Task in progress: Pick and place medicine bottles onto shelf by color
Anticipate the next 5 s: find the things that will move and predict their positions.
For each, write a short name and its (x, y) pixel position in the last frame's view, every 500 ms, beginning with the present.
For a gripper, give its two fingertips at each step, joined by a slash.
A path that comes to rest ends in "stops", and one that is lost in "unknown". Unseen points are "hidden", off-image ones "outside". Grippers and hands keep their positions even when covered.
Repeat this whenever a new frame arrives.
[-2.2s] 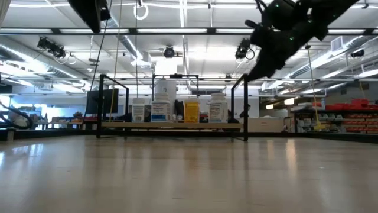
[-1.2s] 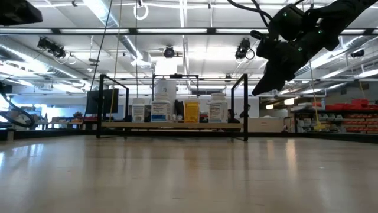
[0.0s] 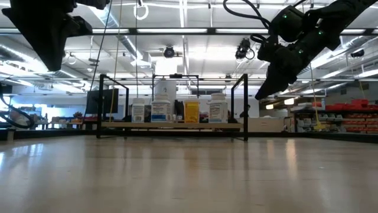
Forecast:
robot's left gripper: (56, 70)/(55, 70) (27, 70)/(26, 70) (6, 75)/outside (3, 71)/outside (14, 81)/outside (55, 83)/outside (28, 81)/outside outside (16, 100)/outside outside outside

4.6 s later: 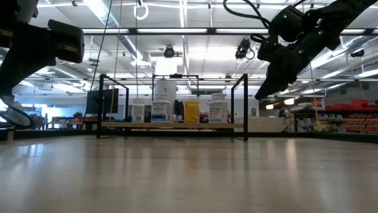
amber pill bottle with white cap: hidden hidden hidden (2, 120) (111, 114) (133, 100) (130, 95) (130, 99) (131, 107) (132, 108) (131, 110)
robot's left gripper: outside outside outside (27, 103)/outside (121, 99)/(94, 101) (137, 90)/(125, 90) (135, 84)/(134, 82) (129, 91)/(131, 90) (132, 99)/(136, 98) (130, 99)/(135, 99) (130, 103)/(135, 104)

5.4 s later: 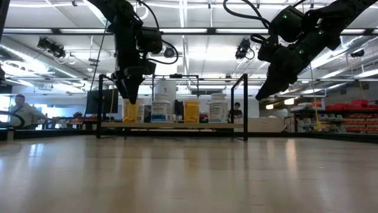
robot's left gripper: (127, 104)/(133, 105) (131, 99)/(139, 100) (137, 88)/(145, 87) (160, 60)/(165, 56) (140, 39)/(140, 39) (105, 53)/(105, 53) (97, 50)/(96, 50) (95, 49)/(94, 48) stops
robot's right gripper: (257, 99)/(257, 99) (260, 102)/(260, 102) (259, 101)/(259, 101) (254, 82)/(254, 82) (278, 69)/(278, 69) (284, 71)/(284, 71) (283, 78)/(283, 79) (285, 65)/(285, 65) stops

